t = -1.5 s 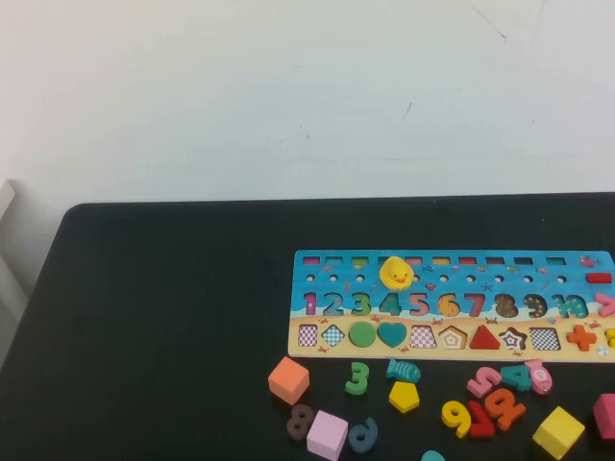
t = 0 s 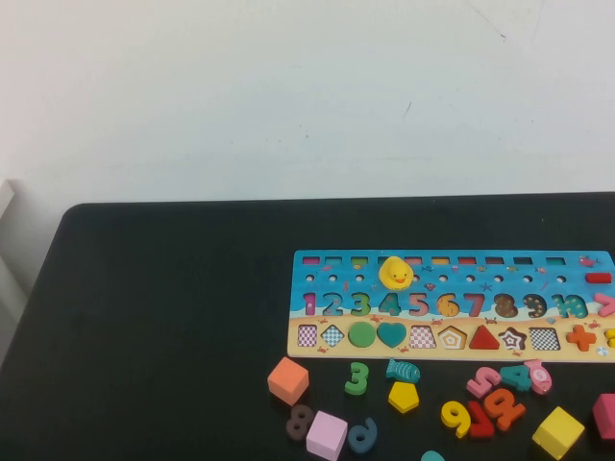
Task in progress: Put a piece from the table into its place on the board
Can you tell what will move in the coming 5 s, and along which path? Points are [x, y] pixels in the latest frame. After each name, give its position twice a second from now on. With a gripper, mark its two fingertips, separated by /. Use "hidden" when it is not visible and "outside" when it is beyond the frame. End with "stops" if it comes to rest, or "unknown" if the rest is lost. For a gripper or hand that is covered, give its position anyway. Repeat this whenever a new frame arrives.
yellow pentagon piece: [404, 397] [404, 397] [404, 397] [404, 397] [404, 397] [404, 397] [404, 397] [404, 398] [404, 398] [406, 399] [408, 384]
black robot gripper: outside outside outside [323, 332]/[334, 320] [362, 366]/[356, 343] [401, 401]/[378, 367] [429, 426]/[396, 385] [411, 413]/[395, 382] [411, 412]/[397, 384] [419, 415]/[401, 386] [419, 400]/[404, 372]

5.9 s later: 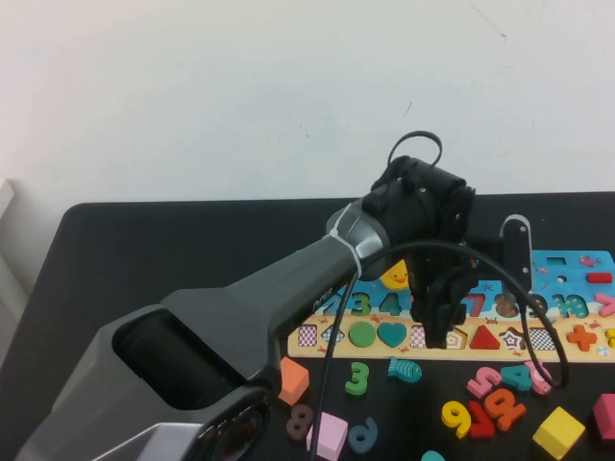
black robot gripper: [436, 348]/[435, 320] [431, 374]/[430, 345] [445, 366]/[445, 338] [448, 366]/[446, 338] [455, 366]/[449, 339] [460, 367]/[448, 341] [464, 368]/[448, 343] [462, 367]/[447, 342] [461, 366]/[446, 342] [459, 361]/[439, 338] [483, 352]/[458, 336]

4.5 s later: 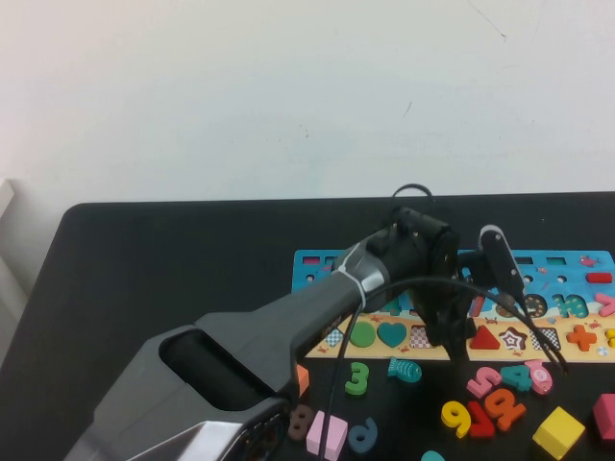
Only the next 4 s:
black robot gripper: [459, 361]/[439, 338] [483, 352]/[458, 336] [481, 367]/[458, 357] [495, 331]/[469, 321] [489, 261]/[465, 242] [397, 288]/[380, 272] [306, 316]/[295, 301] outside outside

